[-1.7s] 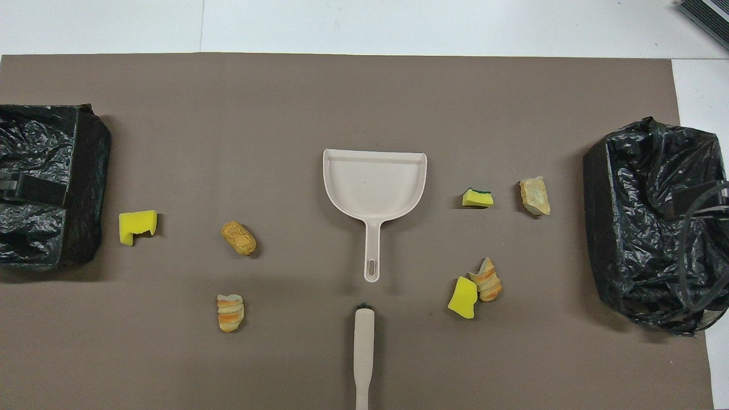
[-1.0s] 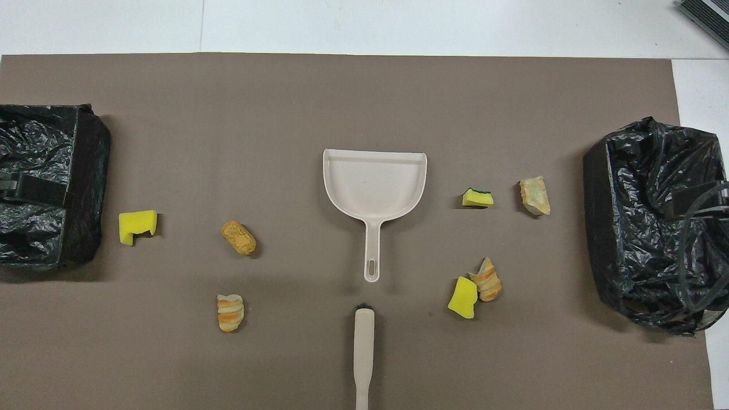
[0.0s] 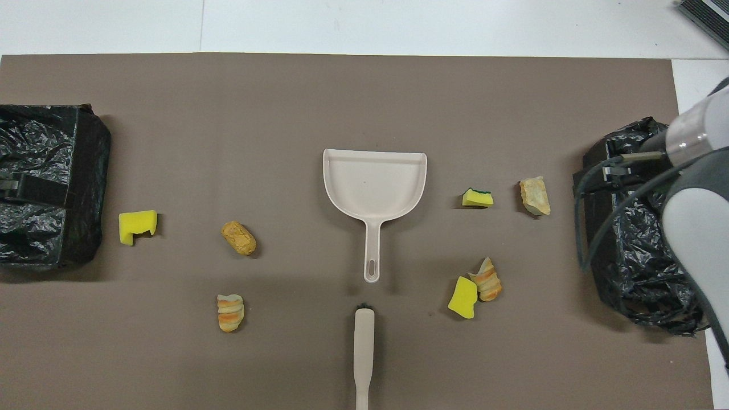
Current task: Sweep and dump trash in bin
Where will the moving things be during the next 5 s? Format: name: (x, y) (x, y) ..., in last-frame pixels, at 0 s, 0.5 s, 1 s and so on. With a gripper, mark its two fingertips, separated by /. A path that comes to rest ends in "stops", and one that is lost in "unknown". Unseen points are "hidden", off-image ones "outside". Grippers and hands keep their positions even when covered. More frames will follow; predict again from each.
beige dustpan: (375, 194) (375, 194) (375, 194) (375, 194) (375, 194) (376, 195) (404, 170) (446, 143) (464, 150) (459, 177) (446, 201)
green and yellow sponge wedge: (477, 198) hidden hidden hidden (477, 198) (477, 198) hidden (477, 198) (477, 198) hidden (475, 220)
robot's left gripper: (65, 199)/outside (72, 196)/(5, 191) (84, 199)/(17, 193) (102, 215)/(38, 208) (151, 258)/(92, 245) (192, 274)/(136, 258) (202, 269)/(146, 255) (271, 297)/(217, 284) (359, 359)/(309, 349) outside/(345, 404) outside
robot's right gripper: (636, 190)/(578, 192) (529, 185)/(477, 186) (446, 196)/(397, 191) (396, 216)/(352, 210) (389, 241)/(349, 237) (387, 257)/(365, 256) (409, 239)/(394, 239) (490, 196)/(474, 202) (534, 185)/(523, 196) (536, 198)/(530, 212) (525, 207)/(522, 222)

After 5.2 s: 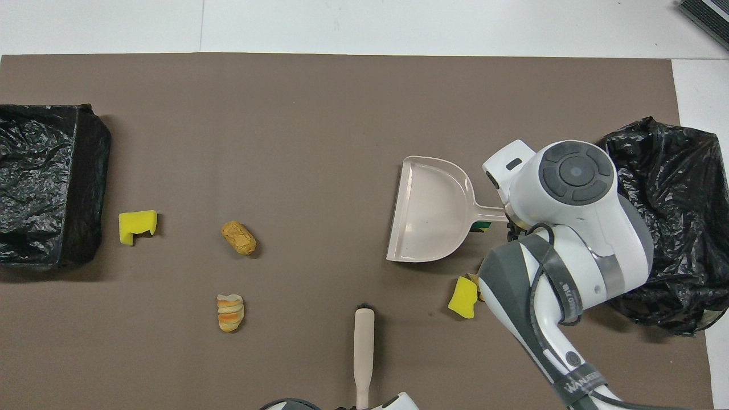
beige dustpan: (439, 211) (437, 210) (428, 214) (396, 230) (369, 242) (362, 245) (362, 245) (362, 245) (361, 248) (359, 255) (356, 262)
beige hand brush: (363, 363) (344, 339) (269, 284) (168, 238) (114, 218) (136, 235) (186, 244) (206, 249) (203, 247) (229, 245) (238, 245)
yellow notched sponge piece: (138, 226) (138, 226) (138, 226) (138, 226) (139, 226) (155, 229) (202, 239) (224, 244) (224, 245) (250, 244) (265, 241)
robot's left gripper: outside (352, 389)/(339, 386) (276, 324)/(262, 324) (160, 265)/(146, 267) (118, 250)/(103, 251) (140, 267)/(126, 266) (192, 276)/(179, 276) (212, 281)/(198, 281) (202, 292)/(187, 293) (231, 290)/(217, 290) (249, 275)/(236, 275)
robot's right gripper: (514, 208)/(512, 224) (513, 206)/(511, 222) (503, 208)/(502, 224) (470, 215)/(470, 231) (435, 225)/(436, 241) (429, 228)/(430, 244) (429, 229)/(430, 244) (430, 229)/(430, 245) (430, 230)/(431, 245) (429, 237)/(430, 253) (425, 248)/(425, 264)

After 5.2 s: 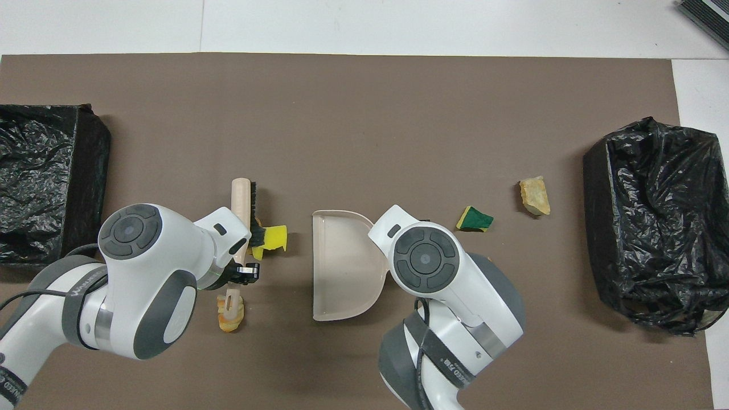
beige hand brush: (238, 245) (217, 272) (208, 288) (201, 303) (200, 335) (211, 327) (242, 309) (296, 313) (286, 330) (259, 340) (246, 339)
yellow notched sponge piece: (269, 239) (235, 270) (232, 273) (230, 273) (228, 273) (233, 271) (271, 259) (340, 259) stops
golden-brown nugget: (249, 236) (241, 238) (235, 241) (232, 242) (231, 243) (234, 241) (249, 233) (255, 229) stops
striped pastry piece: (230, 312) (230, 312) (230, 312) (230, 312) (230, 312) (235, 312) (254, 313) hidden hidden hidden hidden
robot's left gripper: (243, 279)/(231, 279) (230, 304)/(218, 308) (222, 310)/(209, 313) (214, 332)/(200, 335) (216, 369)/(202, 376) (226, 356)/(213, 361) (249, 341)/(237, 342) (304, 346)/(291, 345) (294, 373)/(280, 374) (248, 378)/(234, 383) (263, 368)/(251, 374)
robot's right gripper: (423, 250)/(424, 266) (422, 251)/(423, 267) (422, 251)/(423, 267) (422, 252)/(423, 267) (414, 259)/(414, 275) stops

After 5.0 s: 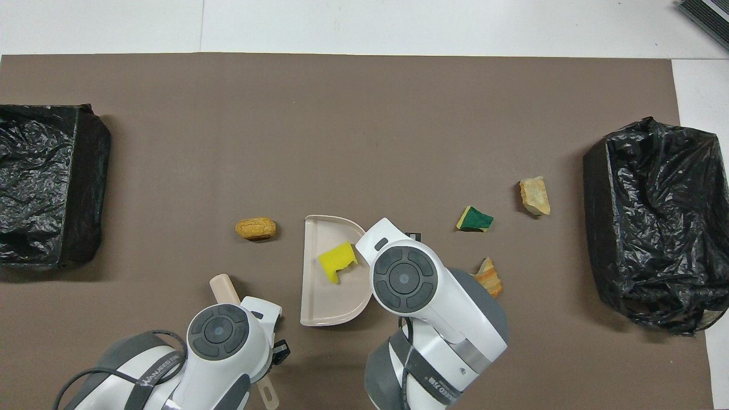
beige dustpan: (343, 270) (343, 270) (343, 270) (343, 270) (343, 270) (343, 270) (345, 270) (356, 265) (375, 260) (371, 253) (363, 264)
beige hand brush: (245, 339) (290, 319) (306, 307) (265, 278) (244, 260) (239, 251) (299, 281) (318, 281) (295, 249) (245, 234) (206, 222)
yellow notched sponge piece: (337, 261) (337, 261) (337, 261) (337, 261) (337, 261) (338, 261) (356, 274) (366, 272) (384, 266) (384, 259) (373, 270)
golden-brown nugget: (255, 229) (255, 229) (255, 229) (255, 229) (265, 230) (280, 233) (337, 262) (348, 253) (327, 235) (276, 234) (260, 230)
striped pastry piece: hidden hidden hidden (313, 300) (313, 300) (313, 300) (318, 301) hidden (357, 296) (353, 290) (342, 299)
robot's left gripper: (265, 367)/(253, 373) (306, 335)/(295, 340) (342, 345)/(329, 348) (277, 314)/(263, 316) (201, 275)/(188, 274) (237, 284)/(225, 281) (296, 322)/(285, 318) (319, 318)/(306, 316) (312, 283)/(298, 284) (261, 273)/(247, 275) (213, 257)/(200, 258)
robot's right gripper: (414, 262)/(413, 278) (414, 262)/(413, 278) (414, 262)/(413, 278) (414, 262)/(413, 278) (414, 262)/(413, 278) (414, 262)/(413, 278) (415, 262)/(415, 277) (425, 255)/(425, 271) (448, 240)/(450, 256) (451, 229)/(453, 245) (436, 245)/(438, 261)

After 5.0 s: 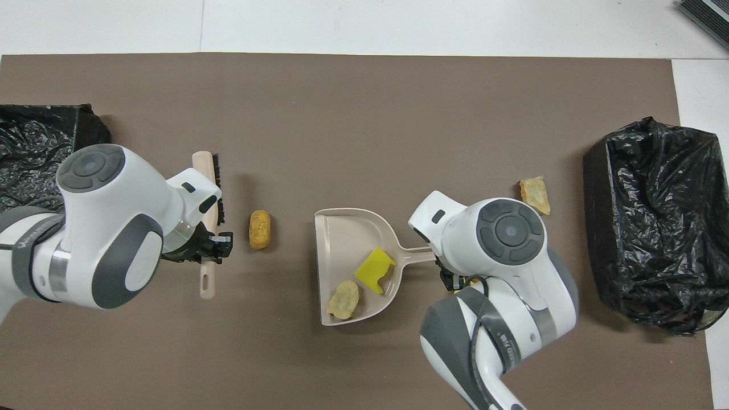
beige dustpan: (363, 264) (359, 266) (362, 268) (363, 268) (367, 264) (376, 259) (380, 253) (421, 238) (495, 226) (602, 232) (692, 232)
beige hand brush: (206, 221) (203, 229) (251, 258) (308, 289) (318, 291) (290, 275) (281, 269) (281, 270) (287, 282) (303, 315) (315, 341)
yellow notched sponge piece: (374, 270) (368, 273) (371, 274) (372, 275) (378, 276) (387, 269) (391, 264) (432, 252) (505, 242) (612, 248) (700, 249)
golden-brown nugget: (260, 230) (259, 230) (282, 237) (342, 256) (357, 247) (346, 230) (351, 225) (390, 207) (463, 192) (570, 198) (660, 199)
striped pastry piece: (343, 300) (336, 298) (339, 300) (342, 301) (351, 299) (360, 293) (363, 289) (401, 277) (471, 266) (576, 270) (661, 268)
robot's left gripper: (219, 258)/(206, 259) (210, 264)/(197, 264) (245, 289)/(233, 287) (320, 335)/(308, 332) (322, 329)/(309, 327) (296, 307)/(283, 308) (291, 304)/(278, 305) (290, 304)/(277, 305) (295, 319)/(282, 320) (315, 373)/(302, 373) (322, 377)/(309, 378)
robot's right gripper: (439, 243)/(441, 259) (431, 254)/(432, 269) (434, 255)/(435, 270) (435, 255)/(436, 270) (436, 247)/(437, 262) (449, 233)/(452, 248) (450, 230)/(452, 246) (495, 215)/(498, 232) (581, 203)/(584, 221) (704, 208)/(706, 226) outside

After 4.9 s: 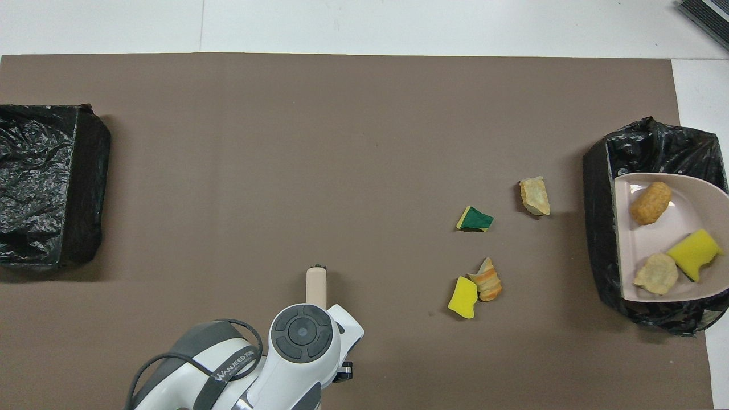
beige dustpan: (683, 237) (718, 217) (725, 215) (720, 212) (645, 196) (554, 187) (506, 165) (467, 152) (408, 155) (354, 171) (327, 187)
beige hand brush: (316, 341) (313, 341) (323, 344) (329, 356) (335, 362) stops
yellow notched sponge piece: (694, 253) (720, 235) (650, 219) (646, 219) hidden (646, 219) hidden hidden (646, 219) stops
golden-brown nugget: (652, 203) (689, 187) (627, 183) (627, 182) hidden (627, 182) hidden hidden (627, 182) stops
striped pastry piece: (656, 273) (675, 251) (640, 270) stops
robot's left gripper: (321, 378)/(308, 378) (321, 377)/(308, 378) (331, 381)/(318, 383) (335, 396)/(322, 397) (344, 407)/(332, 409) outside (357, 370)/(312, 373) (303, 288)/(254, 288) (242, 227)/(187, 223) (208, 186)/(149, 183) (166, 192)/(104, 191)
robot's right gripper: outside outside outside outside outside (641, 177)/(642, 194) (585, 181)/(580, 196) (537, 192)/(527, 204) (456, 208)/(442, 214) (376, 240)/(361, 243) (342, 252)/(327, 254)

